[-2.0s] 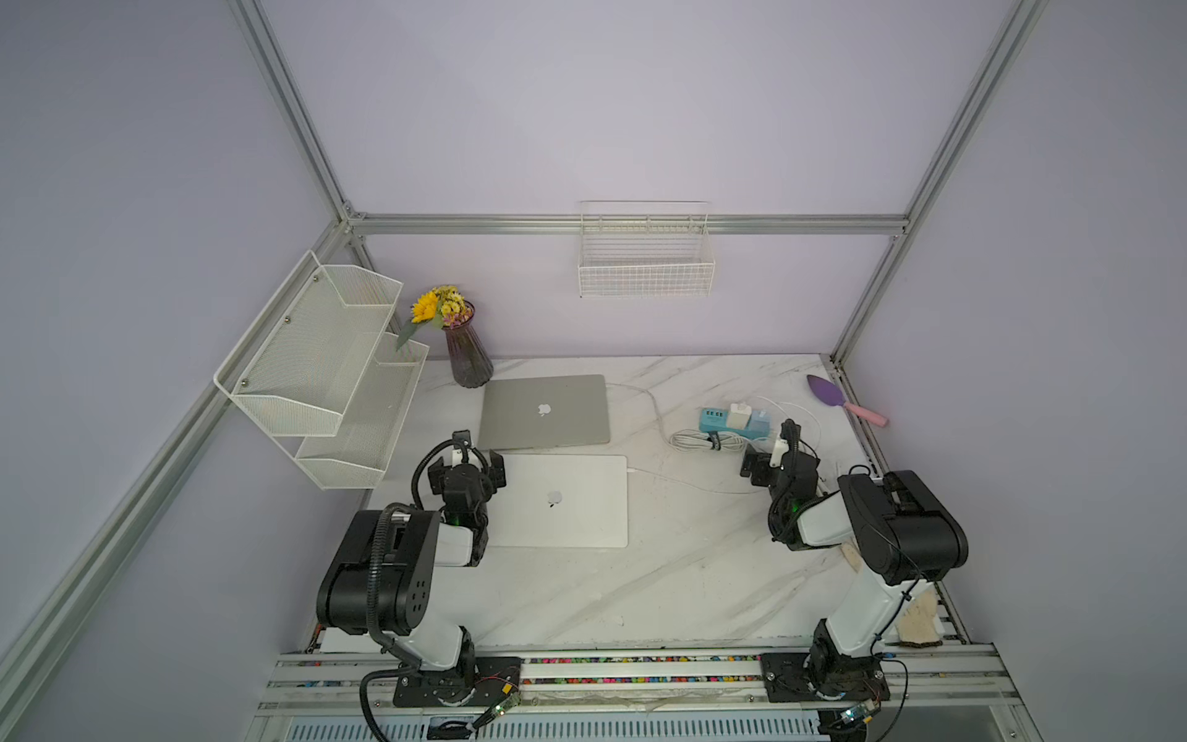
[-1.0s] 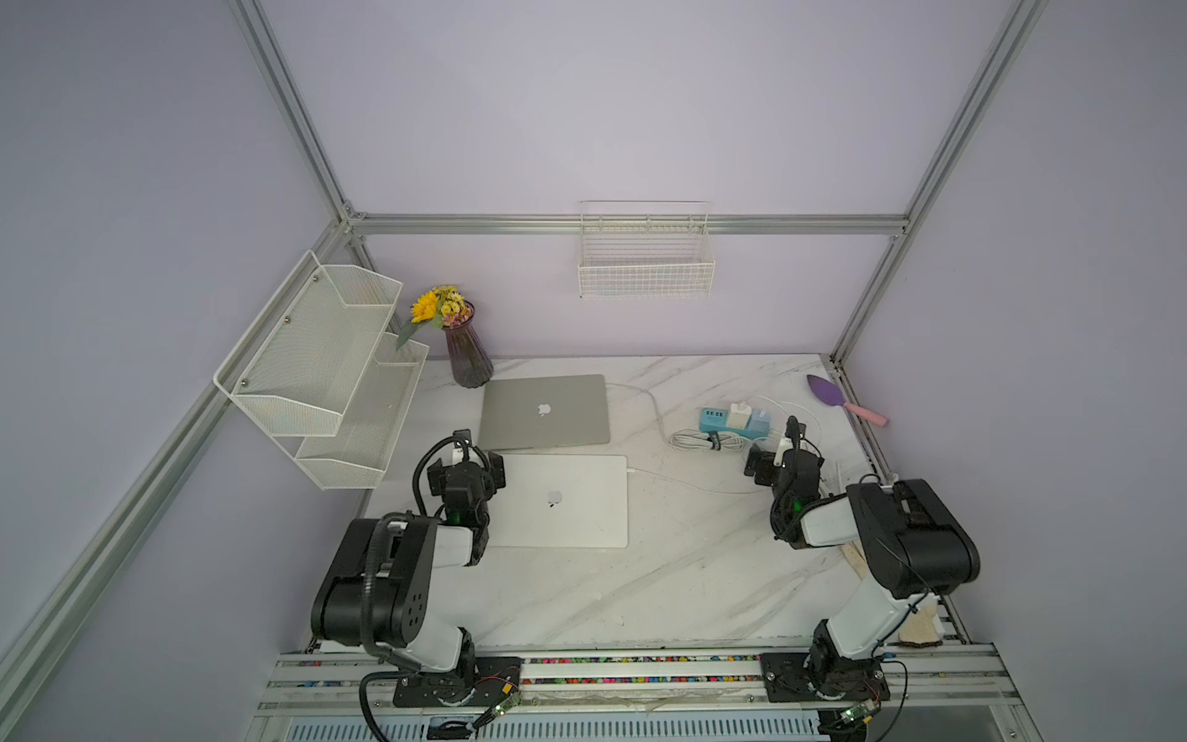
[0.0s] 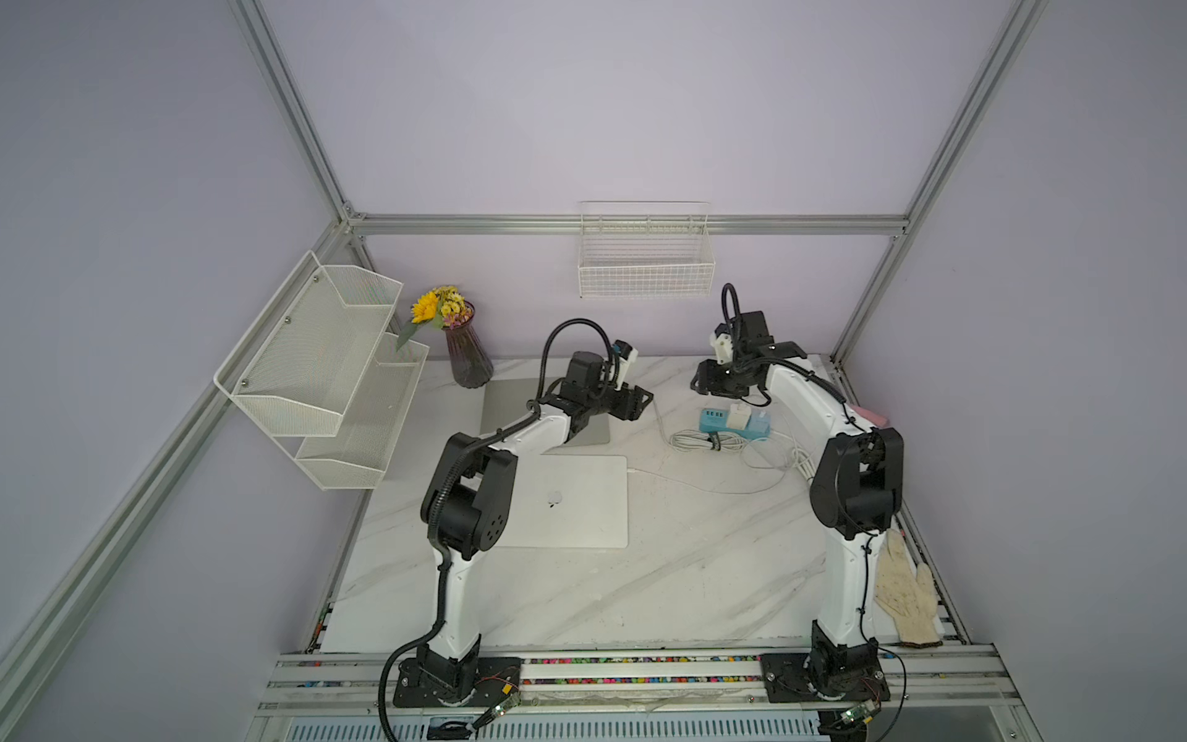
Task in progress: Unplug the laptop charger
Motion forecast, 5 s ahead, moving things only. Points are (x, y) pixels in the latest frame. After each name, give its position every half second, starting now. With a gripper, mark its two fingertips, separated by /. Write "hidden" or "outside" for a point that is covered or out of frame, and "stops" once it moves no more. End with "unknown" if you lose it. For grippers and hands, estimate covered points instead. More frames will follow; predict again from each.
robot's left gripper: (626, 385)/(650, 395) (506, 397)/(541, 387) (492, 428)/(529, 416) (490, 421)/(526, 410) (508, 414)/(547, 409) (587, 415)/(625, 424) (573, 413)/(610, 423) (573, 418)/(608, 427) (573, 420)/(608, 428) (570, 420)/(605, 428) (556, 416)/(596, 426)
robot's right gripper: (689, 386)/(708, 388) (637, 402)/(655, 399) (645, 399)/(652, 398) (647, 411)/(648, 411) (645, 425)/(646, 425) (647, 425)/(648, 425) (653, 425)/(654, 425) (661, 415)/(662, 415) (667, 415)/(667, 415) (692, 416)/(693, 416) (660, 425)/(661, 425)

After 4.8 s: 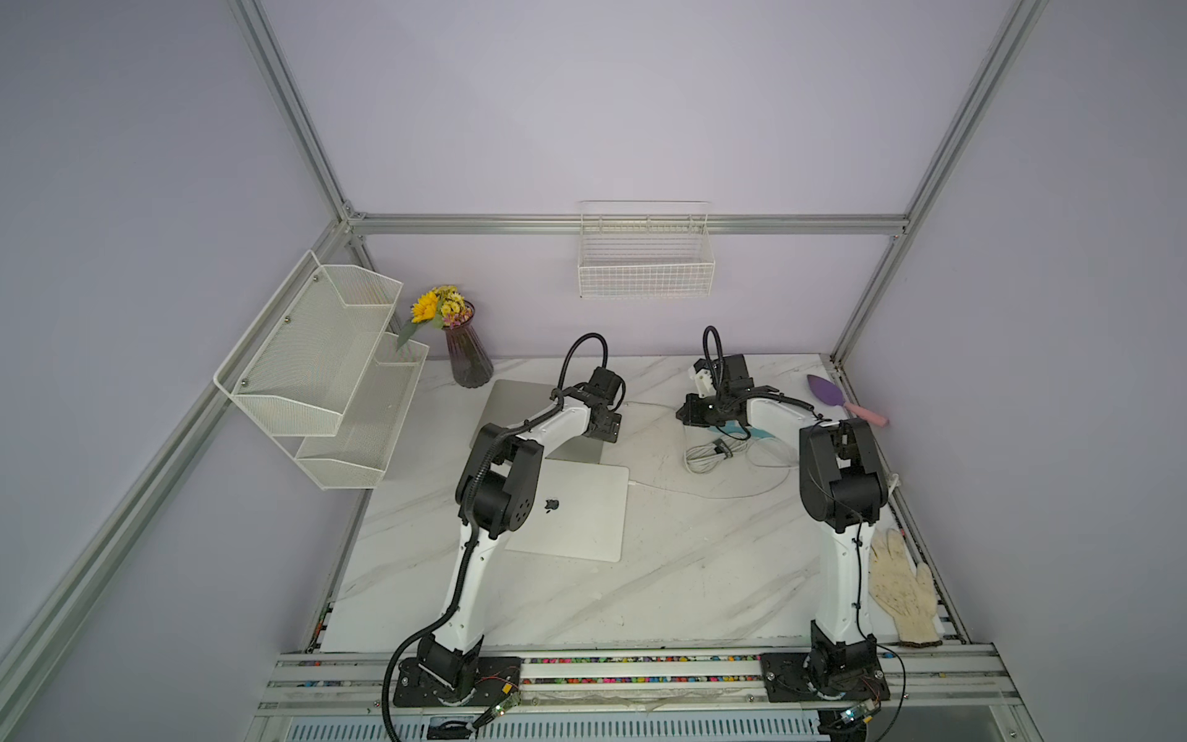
blue power strip: (744, 425) (744, 423) (744, 423) (744, 423) (744, 423) (740, 425) (728, 433) (719, 440) stops
white charger brick: hidden hidden (747, 414) (747, 414) (747, 414) (744, 418) (732, 426) (723, 431) stops
robot's left gripper: (566, 420)/(604, 429) (544, 378)/(590, 383) (604, 364)/(642, 379) (709, 373)/(727, 400) (700, 385)/(718, 415) (698, 371)/(714, 406) (698, 379)/(712, 414) (710, 402)/(722, 433) (713, 404)/(726, 431) (712, 425)/(727, 445) (717, 422)/(728, 435)
robot's right gripper: (676, 416)/(677, 416) (656, 420)/(660, 420) (678, 389)/(698, 390) (749, 379)/(770, 384) (799, 401)/(813, 408) (769, 411)/(779, 417) (744, 418)/(750, 424) (727, 417)/(733, 423) (726, 415)/(732, 421) stops

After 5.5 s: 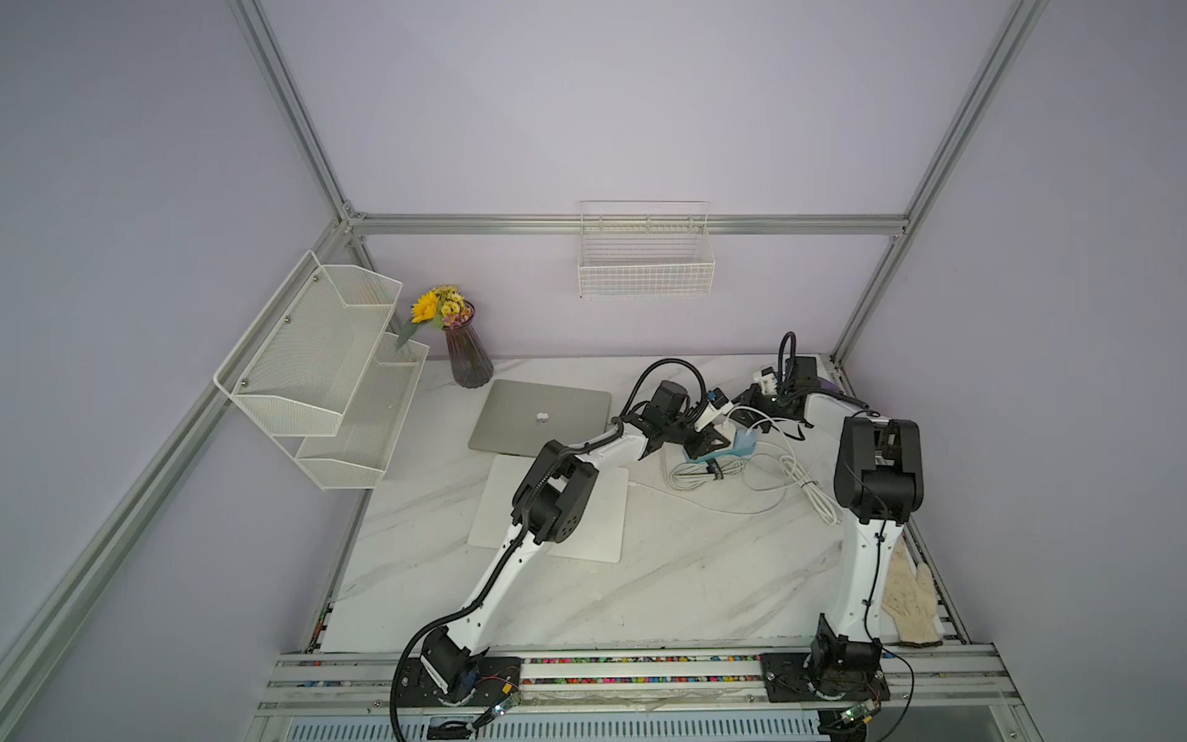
robot's left gripper: (724, 435)/(729, 443) (727, 438)/(732, 447) (726, 439)/(731, 449) (721, 438)/(726, 451) (704, 440)/(717, 466) (690, 400)/(707, 413) (703, 421)/(722, 432) stops

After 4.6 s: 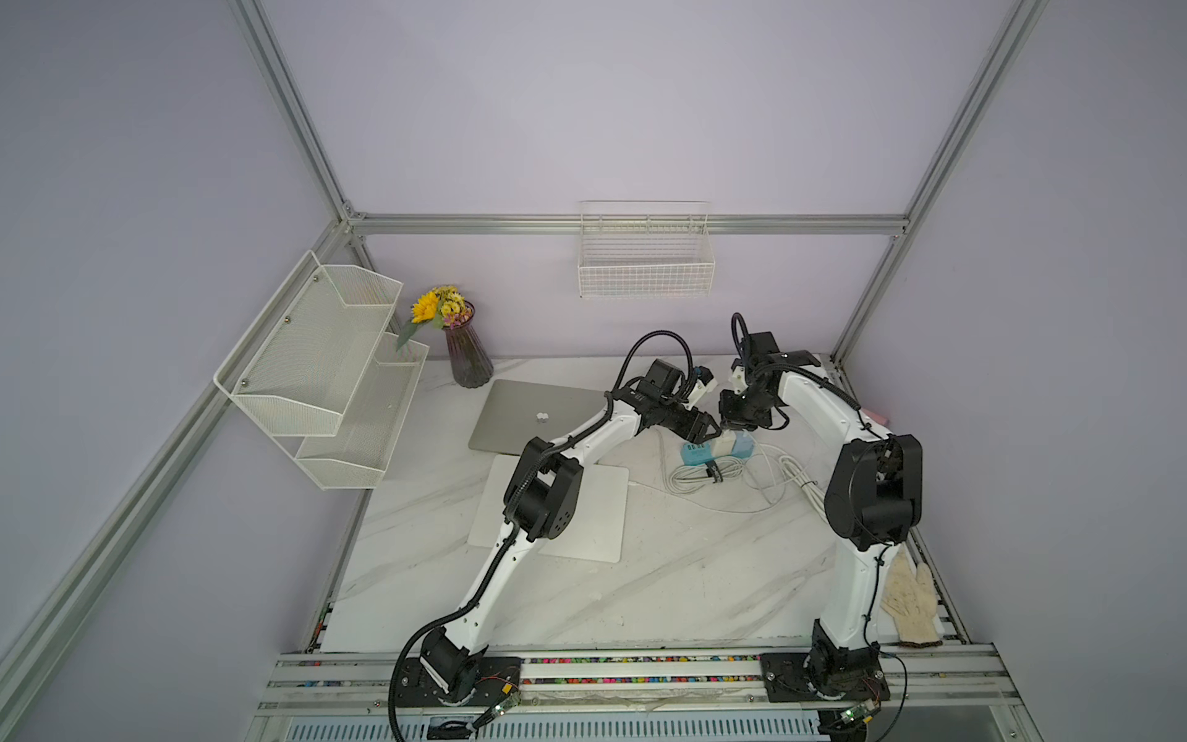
robot's left gripper: (703, 424)/(720, 434) (704, 424)/(721, 435) (707, 424)/(723, 437) (707, 424)/(724, 437) (711, 426)/(726, 440) (712, 426)/(727, 440) (713, 424)/(728, 438) (715, 423)/(731, 441) (711, 429)/(726, 447) (708, 443)/(721, 462) (661, 456)/(676, 476)
robot's right gripper: (720, 427)/(726, 428) (722, 427)/(724, 427) (724, 426)/(726, 427) (726, 427)/(727, 427) (732, 427)/(734, 428) (733, 426)/(734, 426) (735, 427)/(737, 428) (738, 430)/(740, 431) (740, 428)/(742, 429) (747, 423)/(749, 423) (739, 418)/(740, 419)

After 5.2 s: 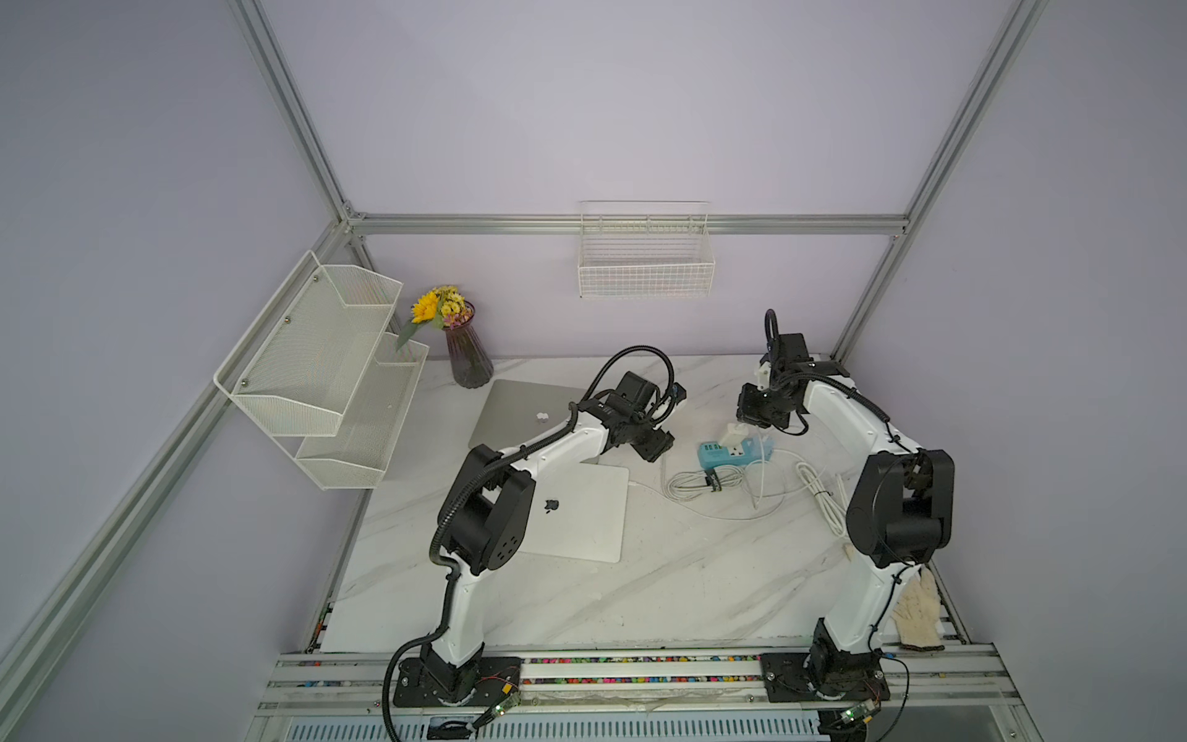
robot's left gripper: (654, 428)/(672, 448) (663, 417)/(684, 439) (665, 416)/(687, 438) (725, 428)/(738, 457) (735, 413)/(748, 435) (737, 425)/(747, 444) (735, 424)/(747, 444) (728, 446)/(740, 464) (726, 443)/(740, 461) stops

